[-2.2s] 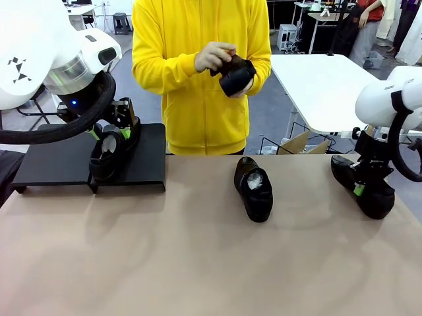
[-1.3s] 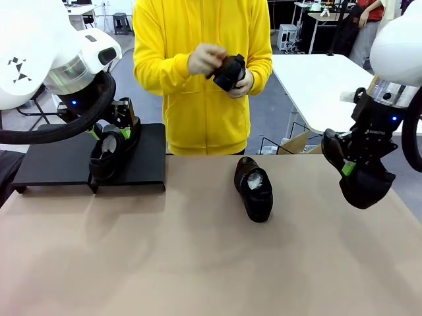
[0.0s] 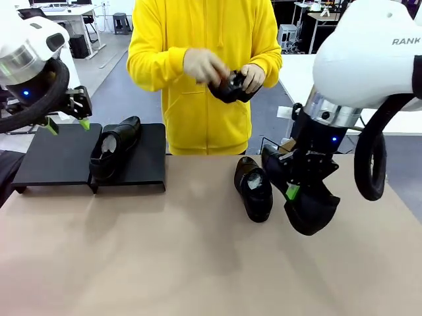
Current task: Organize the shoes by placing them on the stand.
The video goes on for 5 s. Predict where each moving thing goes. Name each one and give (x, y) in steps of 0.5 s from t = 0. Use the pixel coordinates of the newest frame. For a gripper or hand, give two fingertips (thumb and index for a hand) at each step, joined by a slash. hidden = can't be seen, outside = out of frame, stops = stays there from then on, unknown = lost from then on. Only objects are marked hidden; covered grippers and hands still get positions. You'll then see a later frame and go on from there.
black leather shoe: (301, 191) (289, 196) (242, 221) (214, 250) (205, 260) stops
black leather shoe: (232, 88) (231, 95) (231, 95) (234, 90) (239, 91) (238, 93) (235, 99) (236, 98) (230, 97) (229, 88) (232, 85)
brown wooden shoe brush: (216, 78) (217, 90) (218, 86) (222, 75) (230, 76) (232, 78) (231, 85) (222, 96) (221, 88) (212, 82) (216, 80)
hand on the left: (226, 68)/(228, 77) (225, 83)/(229, 93) (227, 79)/(227, 91) (239, 66)/(230, 78) (248, 69)/(239, 78) (251, 71)/(241, 80) (248, 79)/(241, 90) (238, 90)/(230, 98) (229, 84)/(221, 95) (214, 71)/(211, 82) (218, 70)/(214, 84)
hand on the right: (243, 71)/(243, 89) (239, 77)/(241, 95) (239, 78)/(244, 95) (239, 72)/(251, 90) (246, 70)/(257, 88) (249, 69)/(257, 85) (247, 72)/(254, 89) (244, 78)/(249, 93) (240, 80)/(243, 96) (240, 74)/(240, 98) (247, 72)/(240, 97)
robot's left gripper: (86, 126)/(58, 130) (87, 127)/(59, 130) (87, 126)/(59, 130) (87, 126)/(59, 130) (87, 126)/(59, 130) (87, 126)/(59, 130) (87, 126)/(59, 130) (87, 126)/(59, 130) (110, 136)/(82, 141) (145, 179)/(115, 193) (172, 229)/(143, 237)
robot's right gripper: (292, 197)/(291, 197) (287, 197)/(285, 197) (221, 232)/(219, 232) (201, 256)/(199, 256) (197, 261)/(188, 259) (209, 252)/(179, 243) (215, 254)/(177, 243) (215, 253)/(177, 243) (243, 231)/(206, 217) (331, 217)/(298, 188) (336, 219)/(304, 189)

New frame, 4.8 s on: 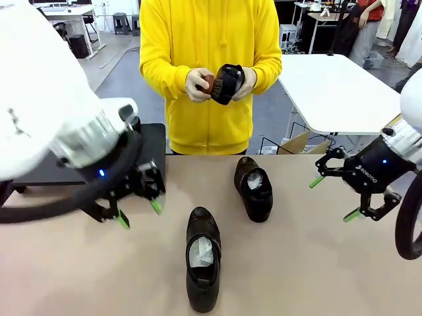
black leather shoe: (203, 259) (203, 259) (203, 259) (203, 259) (203, 259) (203, 259) (184, 219) (165, 179) (146, 138) stops
black leather shoe: (228, 84) (238, 86) (235, 90) (231, 90) (231, 84) (237, 90) (239, 92) (241, 95) (243, 98) (241, 95) (243, 94)
brown wooden shoe brush: (211, 86) (224, 72) (223, 73) (218, 74) (218, 68) (218, 75) (219, 79) (220, 83) (220, 87) (220, 83) (219, 84)
hand on the left: (213, 74)/(208, 88) (226, 65)/(222, 78) (229, 61)/(225, 73) (222, 66)/(216, 80) (223, 55)/(220, 68) (224, 65)/(219, 80) (228, 69)/(222, 82) (232, 72)/(226, 84) (236, 76)/(229, 86) (232, 70)/(226, 82) (231, 71)/(224, 83)
hand on the right: (242, 70)/(234, 98) (255, 74)/(249, 95) (253, 77)/(247, 100) (249, 76)/(243, 97) (248, 75)/(234, 101) (248, 72)/(222, 95) (247, 74)/(234, 100) (247, 75)/(246, 105) (247, 76)/(258, 109) stops
robot's left gripper: (161, 214)/(132, 227) (185, 245)/(157, 247) (192, 269)/(166, 267) (194, 257)/(169, 257) (194, 259)/(168, 260) (193, 264)/(184, 264) (189, 266)/(187, 266) (179, 195)/(177, 195) (132, 147)/(131, 147) (135, 143)/(134, 143) (135, 147)/(134, 147)
robot's right gripper: (342, 219)/(311, 188) (334, 219)/(302, 188) stops

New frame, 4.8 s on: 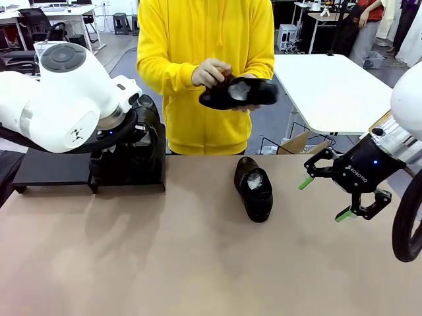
black leather shoe: (145, 137) (149, 140) (150, 143) (150, 147) stops
black leather shoe: (239, 93) (247, 96) (251, 95) (269, 90) (265, 88) (253, 85) (251, 92) (246, 93) (248, 95) (249, 90) (235, 77)
brown wooden shoe brush: (220, 80) (218, 89) (220, 79) (216, 75) (223, 75) (224, 72) (224, 75) (226, 77) (230, 81) (223, 83) (217, 76)
hand on the left: (230, 66)/(224, 80) (232, 77)/(224, 88) (234, 65)/(226, 77) (222, 62)/(218, 74) (224, 64)/(224, 73) (228, 60)/(228, 69) (238, 62)/(233, 73) (243, 65)/(237, 75) (248, 71)/(241, 81) (232, 71)/(227, 83) (219, 65)/(217, 76)
hand on the right: (247, 76)/(254, 109) (249, 75)/(264, 107) (253, 76)/(267, 108) (266, 73)/(283, 107) (264, 72)/(265, 108) (258, 71)/(245, 101) (256, 75)/(253, 108) (250, 74)/(255, 107) (249, 76)/(257, 107) (253, 77)/(250, 106) (246, 80)/(230, 97)
robot's left gripper: (133, 145)/(132, 145) (139, 147)/(138, 147) (141, 149)/(137, 149) (147, 137)/(128, 139) (151, 135)/(122, 139) (151, 136)/(123, 140) (159, 128)/(130, 134) (164, 90)/(130, 101) (145, 101)/(112, 116) stops
robot's right gripper: (335, 218)/(302, 188) (335, 218)/(302, 188) (335, 218)/(302, 188) (335, 218)/(302, 188) (335, 218)/(302, 188) (335, 218)/(302, 188) (335, 218)/(302, 188) (335, 218)/(302, 188) (327, 205)/(291, 181) (290, 174)/(253, 164) (285, 172)/(253, 166)

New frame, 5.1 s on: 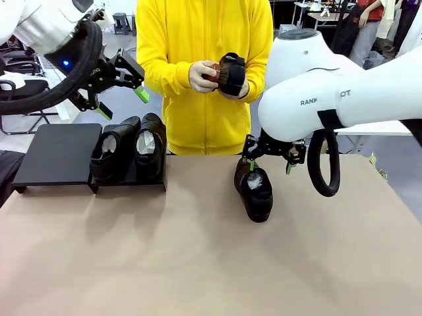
black leather shoe: (254, 189) (254, 189) (254, 189) (254, 189) (253, 189) (253, 190) (247, 213) (249, 225) (251, 229) (234, 231) (201, 225)
black leather shoe: (232, 74) (235, 78) (237, 82) (239, 86) (255, 105) (283, 154) (289, 190) (285, 197) (286, 197) (286, 197) hidden
brown wooden shoe brush: (216, 74) (203, 80) (191, 85) (181, 90) (190, 93) (196, 96) (192, 97) stops
hand on the left: (217, 64)/(216, 74) (204, 70)/(204, 81) (192, 76)/(193, 88) (182, 81)/(185, 94) (191, 84)/(194, 98) (197, 88)/(197, 102) (194, 89)/(191, 104) (192, 90)/(189, 105) (191, 91)/(190, 106) (191, 91)/(193, 106) (192, 91)/(194, 106)
hand on the right: (245, 80)/(225, 95) (240, 78)/(227, 95) (235, 75)/(230, 95) (231, 73)/(232, 95) outside (297, 157)/(309, 171) outside (272, 175)/(287, 184) (273, 159)/(287, 164) (258, 140)/(268, 144) (233, 136)/(237, 144)
robot's right gripper: (285, 173)/(253, 169) (283, 186)/(252, 183) (286, 188)/(257, 187) (273, 196)/(258, 195) (265, 195)/(263, 195) (264, 193)/(262, 192) (260, 227)/(258, 226) (261, 245)/(258, 244) (265, 245)/(263, 244) (257, 247)/(255, 246) (210, 236)/(207, 235)

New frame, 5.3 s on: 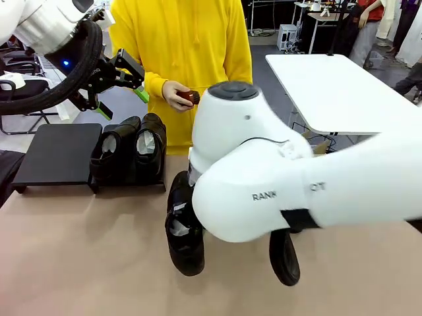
black leather shoe: (185, 223) (180, 229) (175, 234) (172, 237) stops
brown wooden shoe brush: (188, 98) (194, 99) (201, 100) (204, 101) stops
hand on the left: (189, 90)/(192, 104) (196, 91)/(196, 105) (202, 93)/(201, 107) (206, 93)/(204, 108) (206, 93)/(205, 108) (206, 93)/(205, 108) stops
robot's left gripper: (146, 100)/(113, 115) (146, 100)/(113, 115) (146, 100)/(113, 115) (146, 100)/(113, 115) (146, 100)/(113, 115) (146, 100)/(113, 115) (146, 100)/(113, 115) (157, 128)/(120, 140) (180, 159)/(140, 171) (185, 173)/(144, 186) (205, 212)/(165, 223)
robot's right gripper: (200, 234)/(197, 234) (185, 238)/(183, 238) (190, 246)/(174, 243) (205, 244)/(171, 237) (206, 246)/(170, 239) (205, 244)/(169, 237) (256, 216)/(220, 204) (312, 210)/(279, 185) (306, 218)/(272, 196) stops

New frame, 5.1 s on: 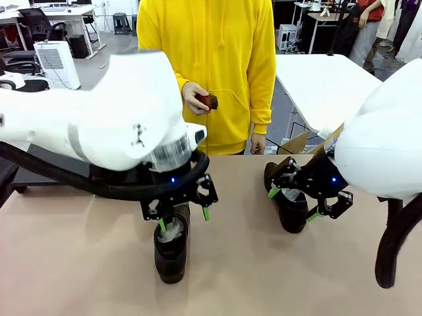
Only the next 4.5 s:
black leather shoe: (172, 237) (172, 237) (173, 237) (173, 237) (174, 238) (131, 200) (87, 163) (55, 135) (42, 137) (26, 139)
robot's left gripper: (206, 218)/(167, 227) (208, 239)/(172, 242) (212, 242)/(180, 243) (199, 246)/(185, 246) (192, 245)/(190, 245) (176, 190)/(174, 190) (95, 143)/(93, 143) (76, 137)/(74, 138) (57, 148)/(56, 148) (25, 140)/(23, 140)

